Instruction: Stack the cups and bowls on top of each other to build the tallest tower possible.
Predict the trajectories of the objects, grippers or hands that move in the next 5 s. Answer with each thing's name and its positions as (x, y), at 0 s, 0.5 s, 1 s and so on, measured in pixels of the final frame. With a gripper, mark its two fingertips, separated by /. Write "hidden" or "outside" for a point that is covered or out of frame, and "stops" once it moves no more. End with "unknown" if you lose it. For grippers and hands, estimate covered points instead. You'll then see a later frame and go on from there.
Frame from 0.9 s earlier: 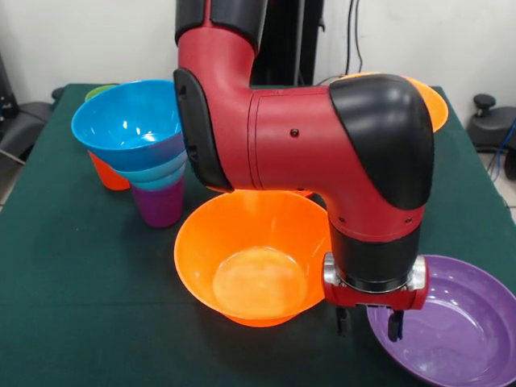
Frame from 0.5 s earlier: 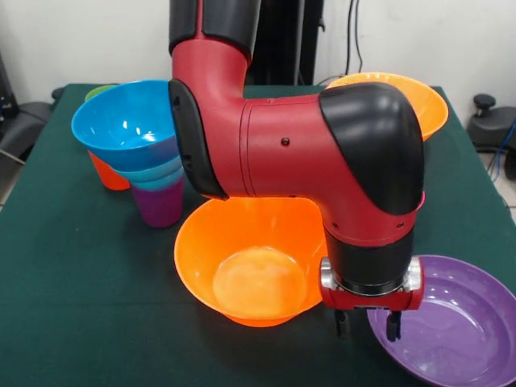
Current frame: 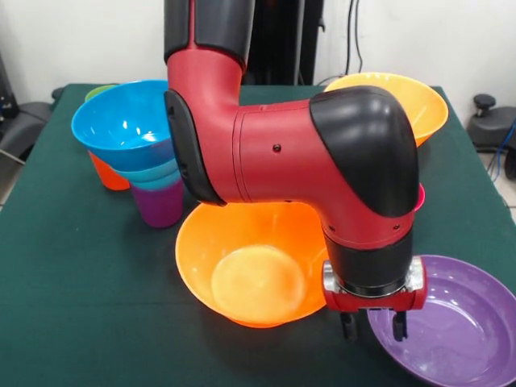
purple shallow bowl: (447, 322) (451, 323) (460, 326) (466, 324) (471, 291) (480, 222) (485, 121) (497, 2) hidden (239, 4) (260, 10)
gripper: (395, 340)/(359, 339) (393, 340)/(379, 340) (392, 341)/(391, 341) (395, 334)/(395, 334) (406, 294)/(406, 294) (418, 222)/(418, 222) (429, 101)/(429, 101) outside outside outside outside

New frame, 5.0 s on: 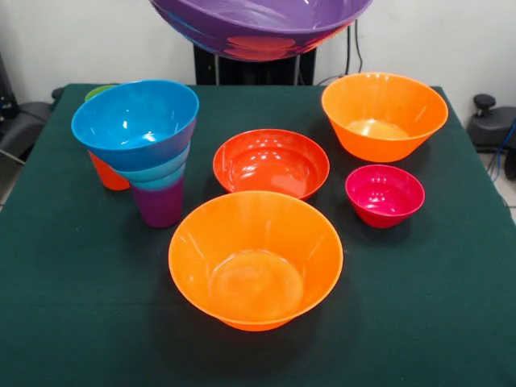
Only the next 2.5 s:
purple shallow bowl: (260, 10) (270, 21) (270, 27) (277, 13) (295, 2) (305, 18)
gripper: outside outside (201, 25)/(201, 25) (218, 3)/(218, 3) outside (245, 32)/(245, 32)

